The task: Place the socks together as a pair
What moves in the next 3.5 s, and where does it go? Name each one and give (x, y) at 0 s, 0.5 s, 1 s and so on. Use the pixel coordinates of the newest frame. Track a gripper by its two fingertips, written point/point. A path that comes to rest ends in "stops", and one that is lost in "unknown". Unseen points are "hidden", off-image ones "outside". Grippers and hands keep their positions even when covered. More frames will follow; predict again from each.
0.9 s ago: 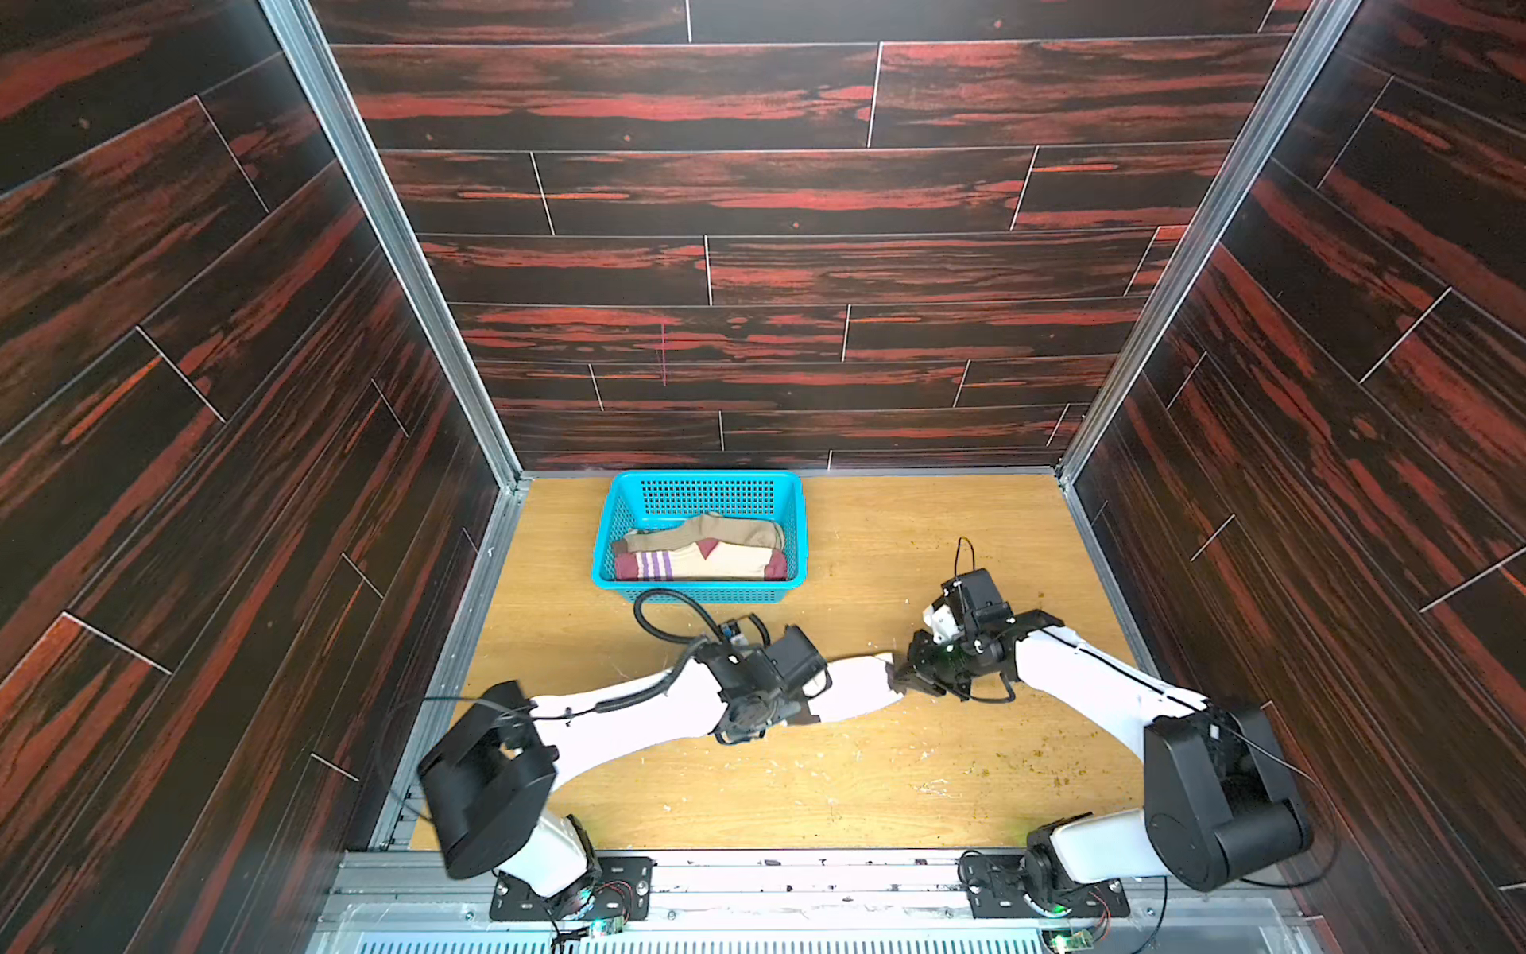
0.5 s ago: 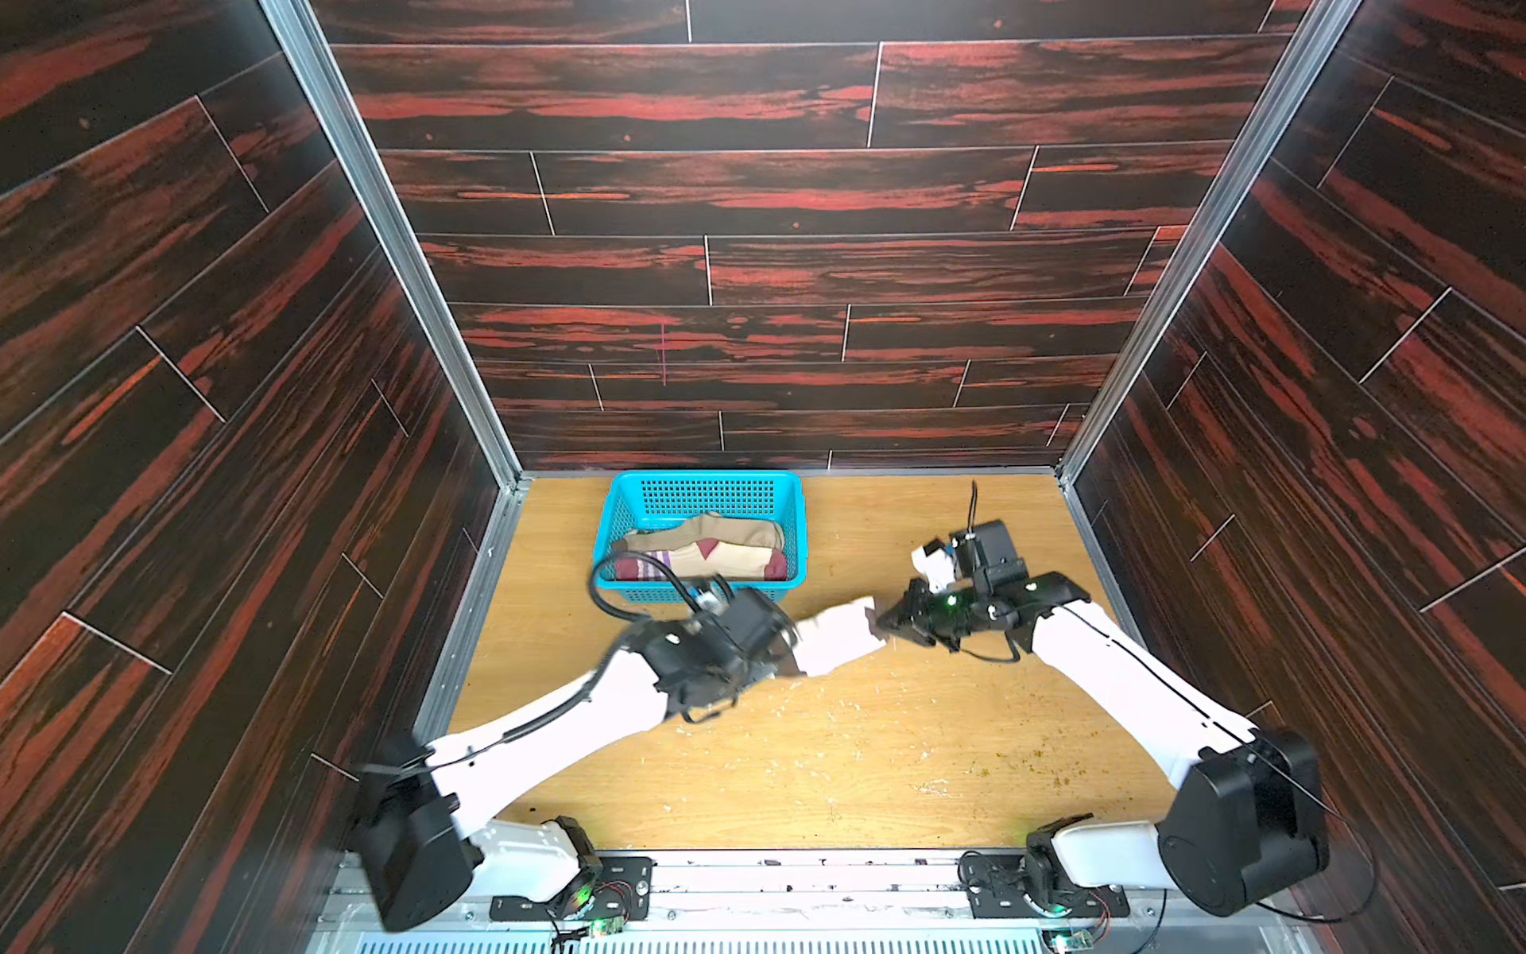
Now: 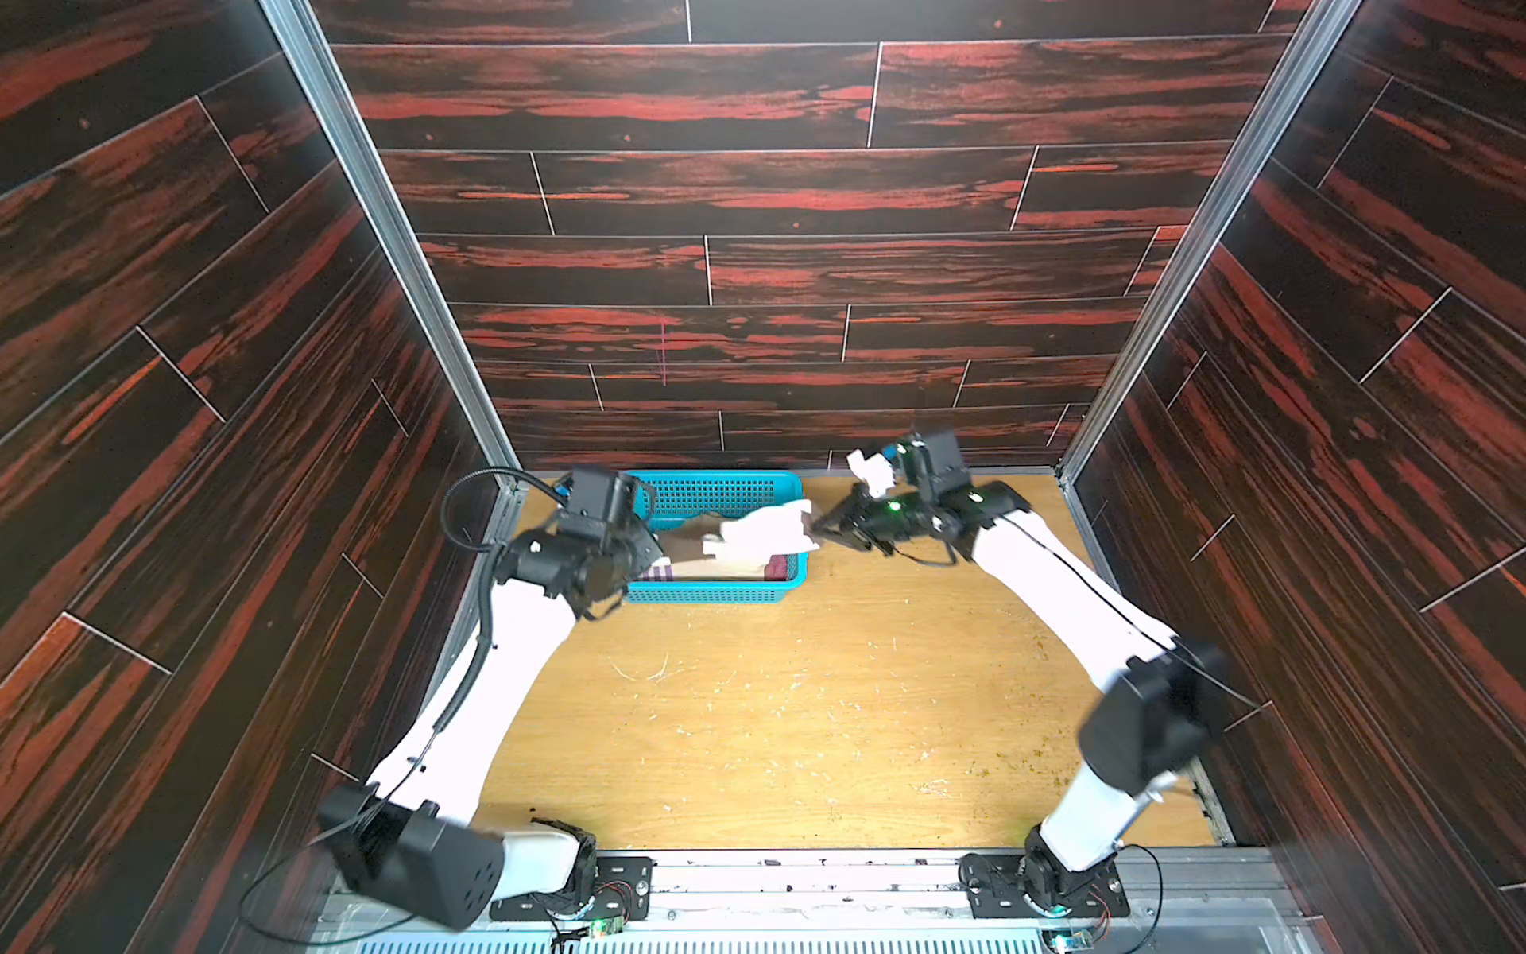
white and brown sock pair: (737, 534) (703, 503) (709, 550) (700, 559) stops
robot's left gripper: (634, 554)/(637, 552) (612, 520)/(615, 518) (631, 546)/(633, 545) (620, 554)/(642, 543) (579, 528)/(629, 499) (521, 527)/(580, 492) (523, 634)/(580, 607) (537, 623)/(594, 604)
robot's right gripper: (812, 528)/(814, 529) (757, 487)/(759, 488) (769, 541)/(770, 542) (770, 531)/(787, 541) (787, 499)/(812, 512) (906, 523)/(964, 529) (998, 597)/(1057, 615) (992, 614)/(1049, 629)

